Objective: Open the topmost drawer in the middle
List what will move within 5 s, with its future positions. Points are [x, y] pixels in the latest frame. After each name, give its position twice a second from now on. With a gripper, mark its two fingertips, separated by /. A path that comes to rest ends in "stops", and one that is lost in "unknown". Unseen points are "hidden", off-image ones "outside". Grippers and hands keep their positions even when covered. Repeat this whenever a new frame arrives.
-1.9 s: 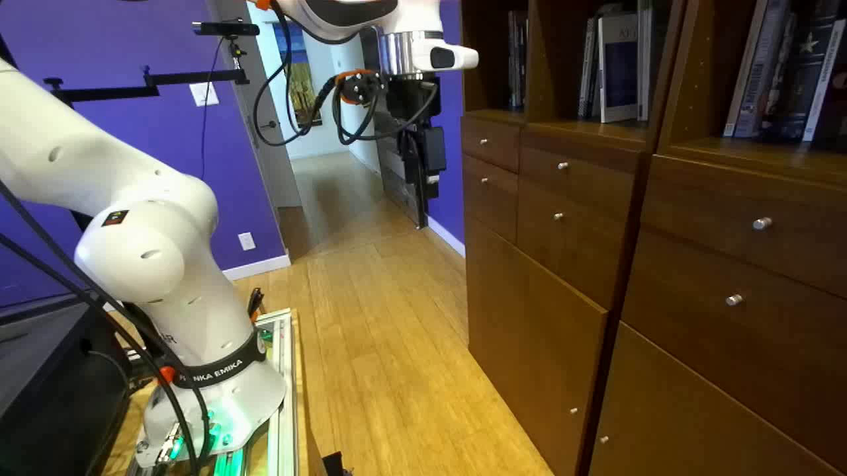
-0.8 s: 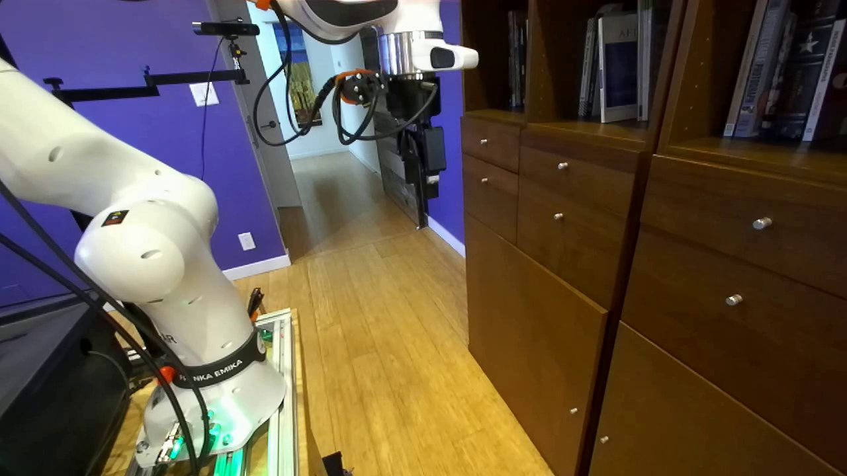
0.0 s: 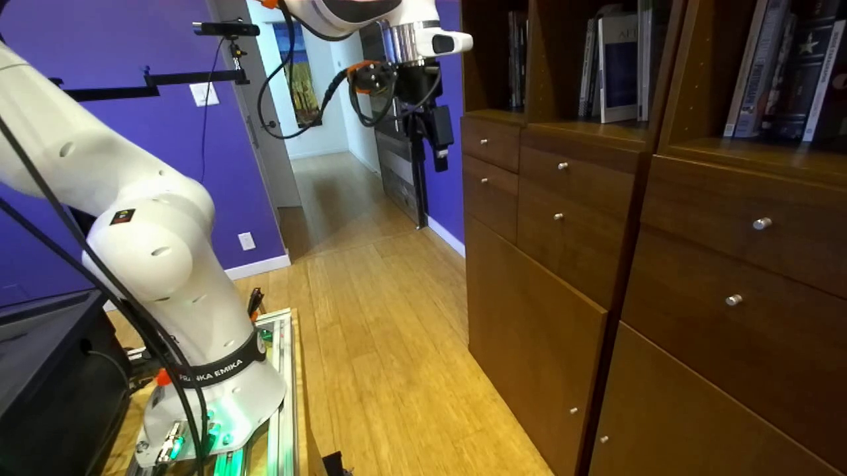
dark wooden drawer with silver knob: [573, 173] [573, 173] [573, 173] [573, 173] [573, 173] [573, 173] [573, 173] [572, 173] [564, 175] [552, 179] [540, 182]
gripper: [443, 170]/[423, 162] [488, 153]/[466, 146] [539, 159]/[513, 151] [545, 158]/[519, 151] [552, 168]/[526, 160] [563, 172]/[544, 165] [565, 170]/[559, 168] [564, 170]/[560, 169] [541, 174]/[537, 173] [509, 181]/[506, 180] [480, 185]/[477, 183]

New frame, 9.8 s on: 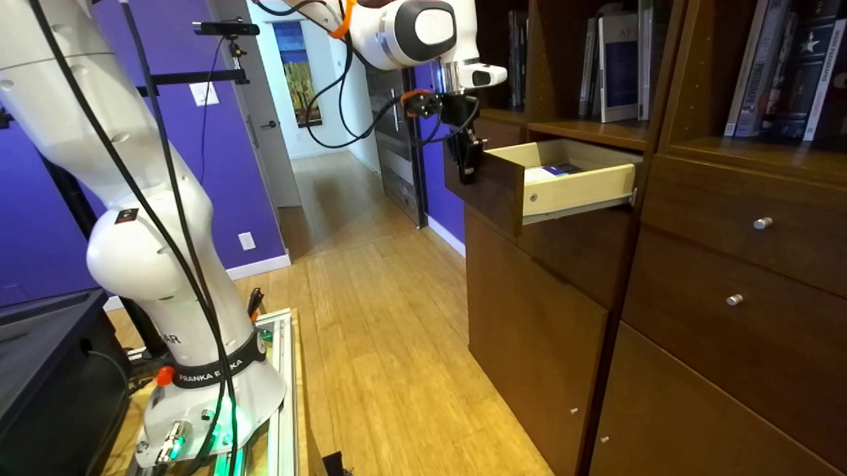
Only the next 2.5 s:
gripper: [470, 184]/[468, 183] [472, 184]/[463, 179] [475, 187]/[459, 179] [476, 198]/[461, 190] [495, 157]/[482, 150] [504, 140]/[490, 133]

